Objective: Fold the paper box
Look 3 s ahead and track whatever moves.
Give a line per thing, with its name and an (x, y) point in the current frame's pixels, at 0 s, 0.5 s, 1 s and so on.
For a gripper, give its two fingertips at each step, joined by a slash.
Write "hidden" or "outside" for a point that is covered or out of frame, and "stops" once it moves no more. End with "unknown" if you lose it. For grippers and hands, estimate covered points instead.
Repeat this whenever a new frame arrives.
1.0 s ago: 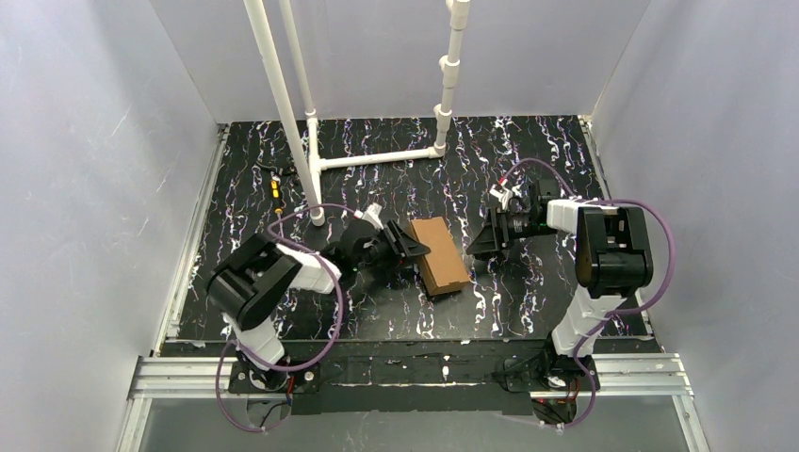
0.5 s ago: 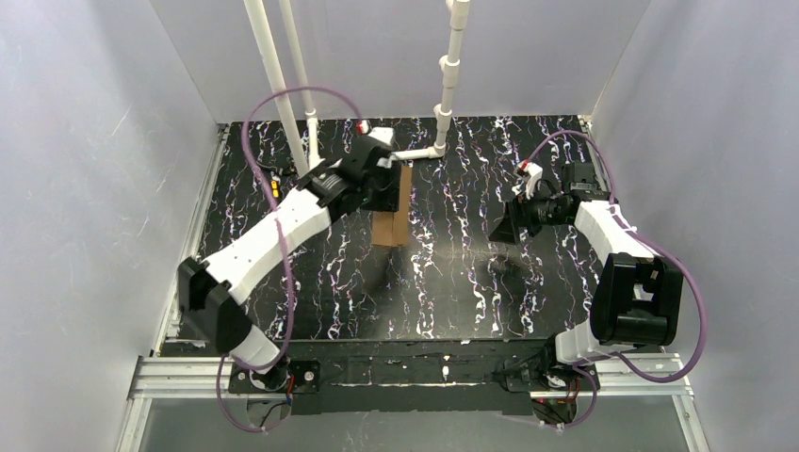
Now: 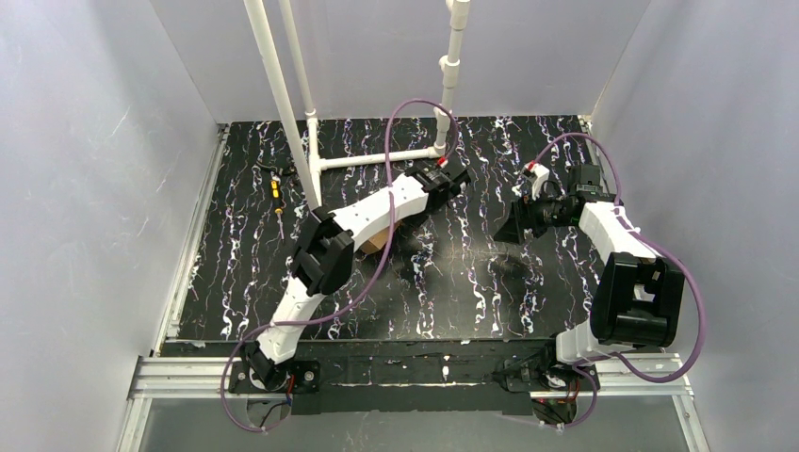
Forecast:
brown paper box: (388, 228) (396, 234) (402, 238) stops
robot's left gripper: (388, 209)/(397, 220) (397, 227)/(416, 245) (394, 218)/(423, 226) (283, 230)/(313, 224) (283, 222)/(310, 213) (277, 222)/(305, 212) (276, 226)/(305, 217)
robot's right gripper: (494, 236)/(512, 225) (495, 236)/(513, 225) (499, 241)/(516, 226) (521, 203)/(549, 190) (533, 182)/(568, 176) (537, 177)/(574, 174) (538, 180)/(574, 177)

